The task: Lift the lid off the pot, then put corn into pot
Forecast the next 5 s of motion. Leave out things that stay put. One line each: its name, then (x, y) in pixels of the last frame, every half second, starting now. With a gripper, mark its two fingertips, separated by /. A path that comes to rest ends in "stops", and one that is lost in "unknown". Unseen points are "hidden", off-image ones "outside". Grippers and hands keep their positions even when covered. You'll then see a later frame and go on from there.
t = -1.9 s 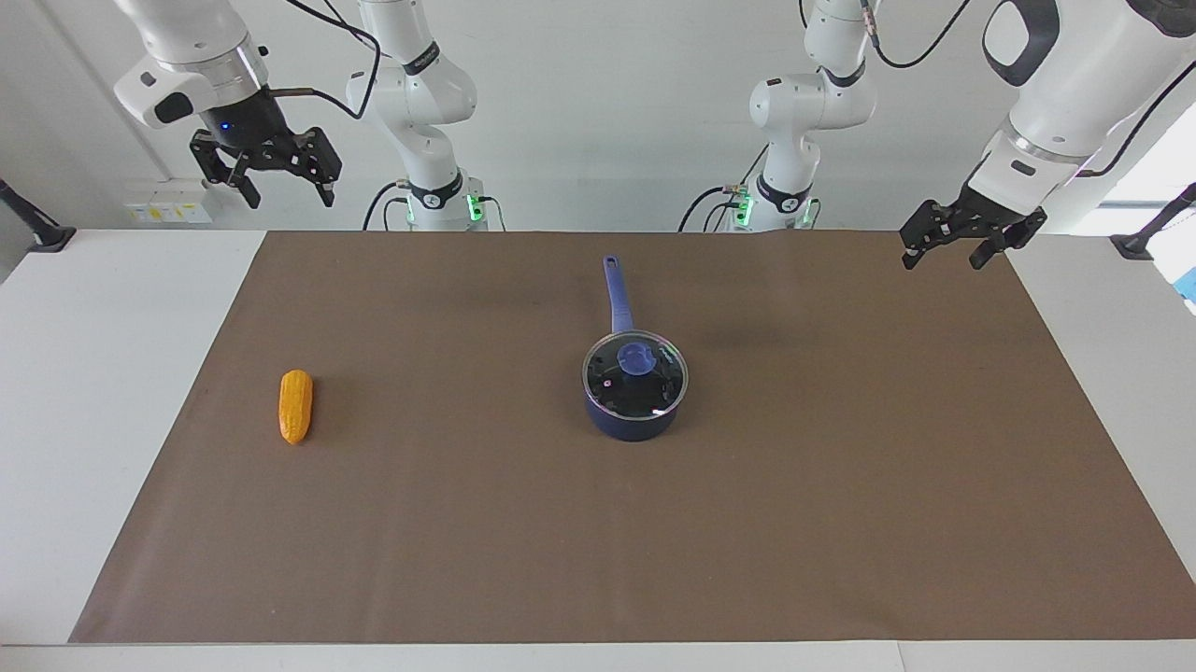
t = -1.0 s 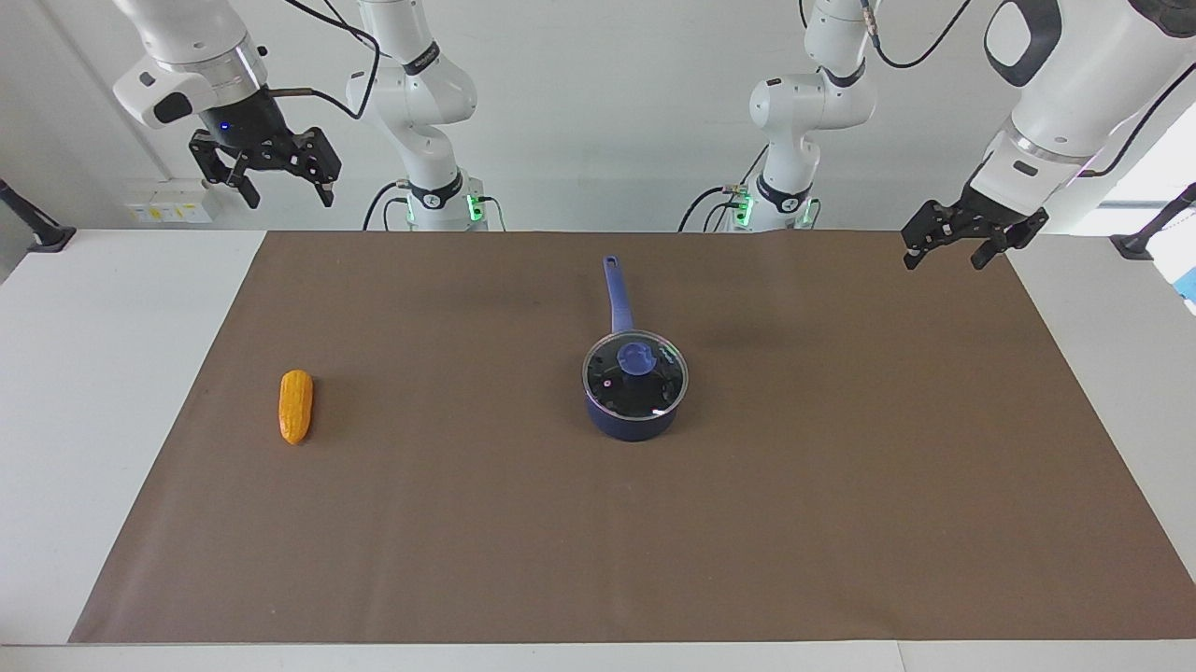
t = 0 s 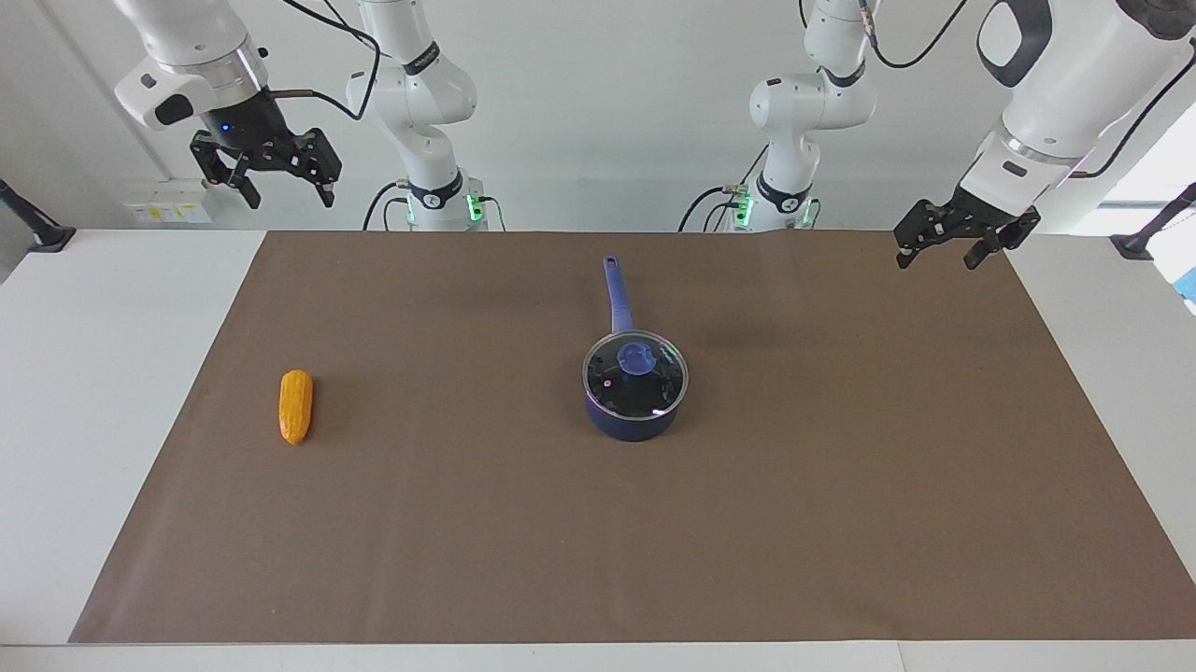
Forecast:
robot's left gripper: (906, 263)/(969, 263) (906, 263)/(969, 263) (913, 261)/(976, 260) (915, 255)/(979, 255) (884, 253)/(950, 256) (799, 260)/(864, 265) (722, 288)/(782, 290) (660, 317)/(717, 316) (627, 340)/(682, 338) (623, 353)/(677, 350) (620, 358)/(675, 355)
robot's right gripper: (259, 203)/(327, 203) (258, 203)/(327, 202) (258, 203)/(327, 202) (258, 203)/(327, 203) (251, 216)/(318, 216) (268, 301)/(332, 294) (243, 378)/(303, 371) (267, 418)/(322, 411) (272, 420)/(325, 411) (291, 421)/(313, 416) (276, 423)/(300, 419)

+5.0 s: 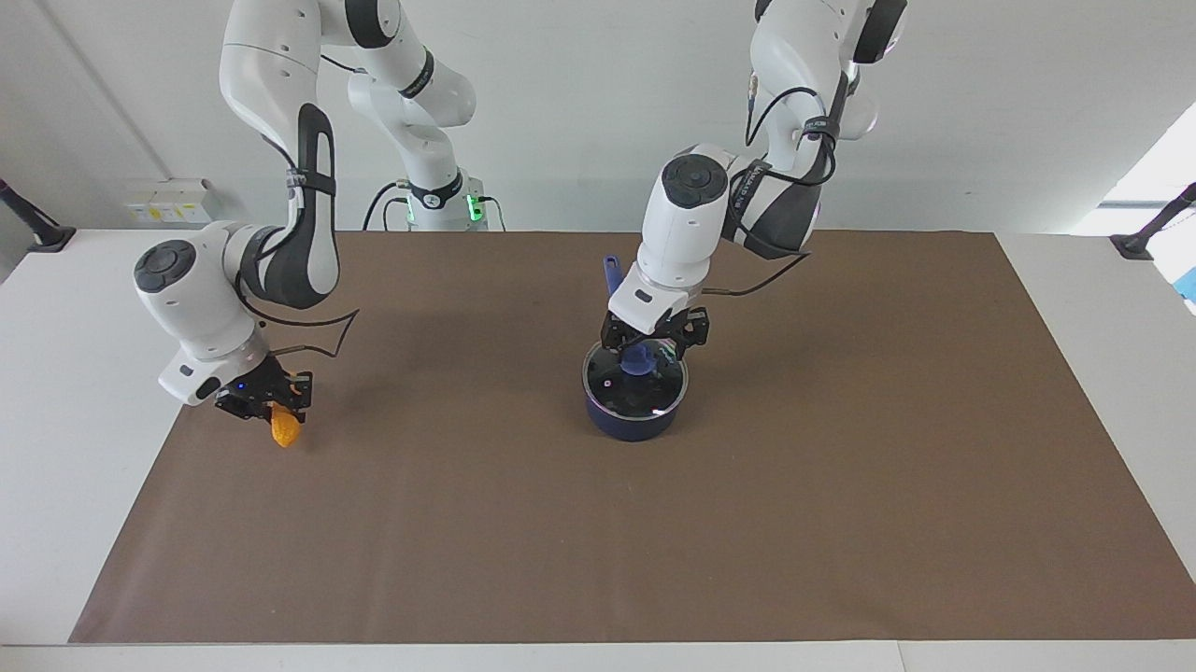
yellow corn cob: (286, 409) (277, 384) (261, 323) (247, 291) (252, 291) (252, 291) (256, 290) (332, 293) (452, 300) (554, 312) (606, 339)
glass lid with blue knob: (635, 373) (635, 373) (635, 373) (635, 373) (635, 373) (635, 373) (658, 364) (720, 363) (805, 366) (887, 371) (930, 380)
robot's left gripper: (620, 358)/(675, 356) (613, 359)/(667, 357) (614, 361)/(667, 358) (615, 362)/(666, 359) (617, 367)/(660, 364) (618, 369)/(654, 364) (625, 359)/(659, 354) (715, 345)/(752, 341) (791, 355)/(829, 354) (872, 360)/(911, 364) (925, 370)/(961, 374)
robot's right gripper: (278, 424)/(301, 419) (268, 399)/(293, 394) (251, 333)/(277, 327) (238, 306)/(266, 300) (242, 306)/(270, 301) (242, 306)/(270, 301) (243, 305)/(270, 300) (289, 306)/(316, 302) (432, 305)/(457, 303) (553, 321)/(576, 321) (588, 348)/(611, 346)

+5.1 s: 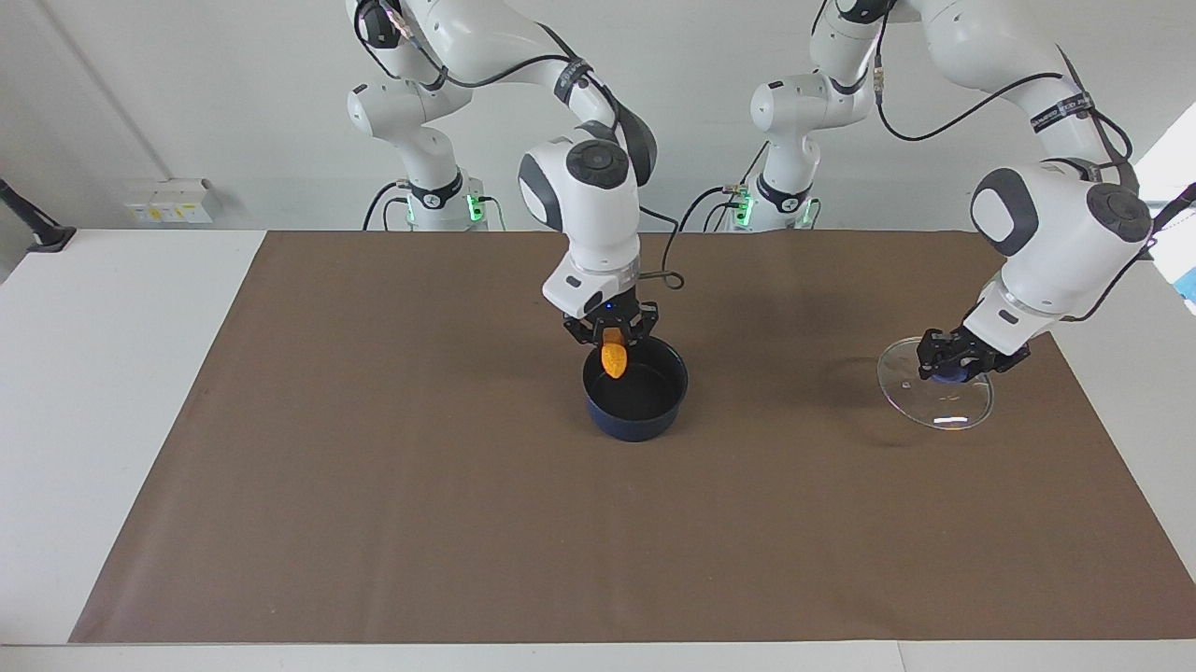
yellow corn cob: (615, 345) (645, 372) (643, 380) (642, 383) stops
glass lid with blue knob: (936, 383) (910, 383) stops
robot's left gripper: (926, 374)/(961, 377) (903, 376)/(934, 377) (897, 376)/(926, 377) (901, 376)/(947, 376) (916, 382)/(968, 384) (898, 356)/(953, 352) (906, 320)/(965, 315) (917, 284)/(978, 279) (920, 262)/(982, 257) (914, 261)/(976, 256) (899, 258)/(962, 256)
robot's right gripper: (601, 354)/(624, 353) (633, 382)/(655, 380) (632, 390)/(654, 388) (631, 394)/(652, 392) (626, 394)/(652, 392) (612, 388)/(664, 384) (551, 334)/(611, 334) (420, 264)/(486, 265) (321, 210)/(389, 213) (269, 194)/(336, 200) (262, 196)/(330, 198)

